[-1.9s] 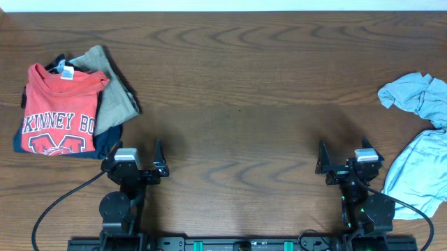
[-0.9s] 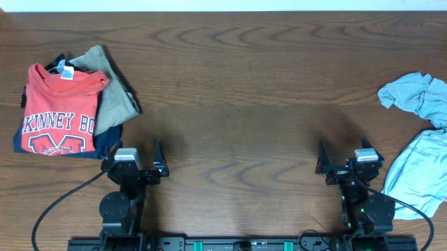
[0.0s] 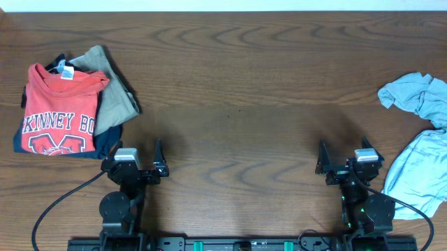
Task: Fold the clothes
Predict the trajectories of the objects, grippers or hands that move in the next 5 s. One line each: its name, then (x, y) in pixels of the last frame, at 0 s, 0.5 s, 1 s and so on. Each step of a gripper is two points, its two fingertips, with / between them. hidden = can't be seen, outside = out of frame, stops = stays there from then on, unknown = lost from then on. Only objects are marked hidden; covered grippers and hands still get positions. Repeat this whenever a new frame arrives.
light blue t-shirt: (421, 149) (421, 149) (421, 149) (421, 149) (421, 149) (421, 149) (421, 148) (399, 142) (359, 134) (347, 136) (334, 137)
robot's left gripper: (123, 143)/(159, 142) (123, 143)/(159, 142) (123, 143)/(159, 142) (131, 155)/(165, 153) (126, 157)/(162, 154) (128, 158)/(163, 154) (128, 158)/(164, 154) (128, 158)/(164, 154) (127, 152)/(163, 149) (130, 152)/(164, 145) (165, 161)/(190, 153)
robot's right gripper: (322, 142)/(360, 138) (322, 142)/(360, 138) (322, 142)/(360, 138) (327, 144)/(366, 143) (339, 141)/(377, 146) (358, 160)/(391, 178) (382, 186)/(399, 203) (347, 159)/(347, 159) (255, 157)/(258, 154) (281, 132)/(311, 128) (319, 131)/(351, 137)

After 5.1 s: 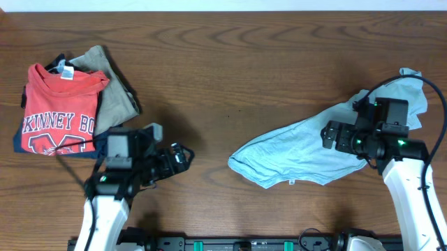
light blue t-shirt: (331, 137) (332, 137) (316, 134) (274, 127) (268, 126) (267, 125) (266, 126) (265, 127) (265, 127) (264, 126) (252, 129)
robot's left gripper: (170, 163)/(195, 154) (210, 165)/(236, 163) (243, 163)/(243, 163) (172, 98)/(188, 91) (192, 152)/(221, 144) (251, 162)/(276, 155) (243, 155)/(243, 155) (191, 140)/(194, 138) (236, 156)/(252, 151) (265, 151)/(265, 151) (204, 140)/(205, 140)
robot's right gripper: (323, 132)/(355, 139) (327, 134)/(358, 142) (328, 134)/(359, 142) (335, 136)/(368, 147) stops

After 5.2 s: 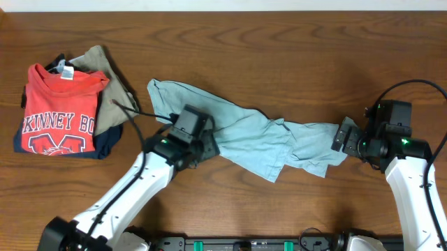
light blue t-shirt: (244, 131) (244, 131) (243, 134) (237, 139) (227, 141) (224, 140) (224, 140) (235, 121) (263, 98) (278, 116) (277, 119)
robot's left gripper: (198, 151)/(216, 144) (220, 165)/(239, 160) (240, 147)/(242, 147) (217, 174)/(217, 174) (177, 162)/(177, 161) (139, 154)/(140, 154) (141, 156)/(141, 155) (145, 119)/(146, 119) (159, 89)/(160, 88) (177, 149)/(177, 148) (173, 150)/(174, 150)
robot's right gripper: (336, 138)/(368, 150) (336, 138)/(368, 150) (336, 138)/(368, 150) (336, 138)/(368, 150) (327, 139)/(356, 150) (318, 144)/(341, 154) (312, 138)/(326, 145) (330, 113)/(330, 113) (388, 74)/(391, 75) (382, 138)/(396, 143) (363, 153)/(380, 161)

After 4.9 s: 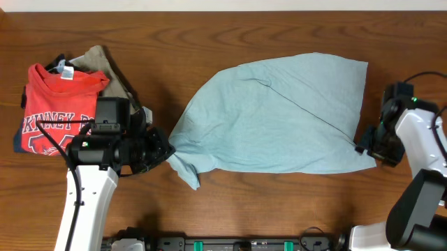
light blue t-shirt: (277, 119) (277, 119) (277, 119) (276, 118) (276, 117) (276, 117) (271, 108) (272, 99) (286, 100) (291, 63) (304, 18)
robot's left gripper: (173, 150)/(174, 150) (173, 150)/(174, 150) (172, 150)/(172, 150) (172, 150)/(172, 150) (172, 151)/(172, 151) (172, 150)/(172, 150) (159, 114)/(160, 114) (106, 56)/(107, 56) (119, 31)/(120, 31) outside outside
robot's right gripper: (362, 154)/(381, 162) (358, 160)/(376, 169) (356, 155)/(373, 164) (356, 151)/(371, 159) (359, 147)/(364, 150) (352, 162)/(352, 162) (383, 107)/(383, 107) outside outside outside outside

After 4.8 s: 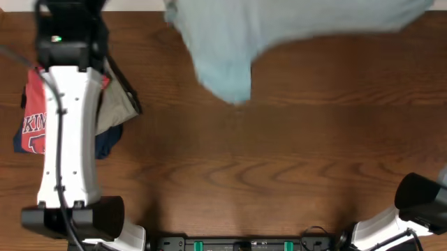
light blue t-shirt: (290, 15) (322, 29) (339, 62) (338, 63) (338, 63) (338, 63) (335, 69) (316, 82) (309, 91) (305, 96) (305, 97)
robot's left gripper: outside (136, 17)/(136, 17) (196, 74)/(209, 72) (253, 106)/(276, 110) (293, 116)/(314, 125) (305, 116)/(315, 121) (263, 116)/(264, 116) (198, 111)/(198, 111) (193, 120)/(193, 120) (179, 140)/(180, 139) (186, 139)/(206, 137)
robot's right gripper: outside outside (434, 94)/(434, 94) (432, 97)/(432, 97) (432, 97)/(432, 97) (432, 97)/(432, 97) (433, 100)/(433, 100) (415, 141)/(415, 141) (409, 154)/(409, 154) (404, 164)/(404, 164) (404, 163)/(405, 163)

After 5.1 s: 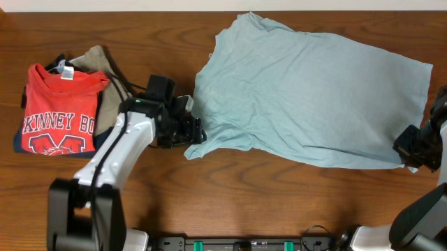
light blue t-shirt: (305, 97) (305, 97) (305, 98) (284, 113) (284, 114) (284, 114) (284, 114) (280, 113) (286, 108) (289, 105) (291, 103)
robot's left gripper: (187, 140)/(207, 138) (194, 145)/(214, 142) (206, 158)/(206, 158) (174, 161)/(175, 160) (178, 163)/(178, 163) (177, 163)/(178, 163) (177, 163)/(178, 163) (169, 168)/(170, 168) (184, 145)/(184, 144) (189, 102)/(190, 101) (192, 93)/(207, 89)
robot's right gripper: (405, 163)/(405, 163) (405, 162)/(405, 163) (405, 162)/(405, 162) (405, 162)/(405, 162) (389, 165)/(393, 168) (367, 167)/(381, 180) (371, 172)/(372, 172) (403, 168)/(403, 168) (417, 170)/(417, 170) (418, 144)/(418, 144) (416, 117)/(426, 130)

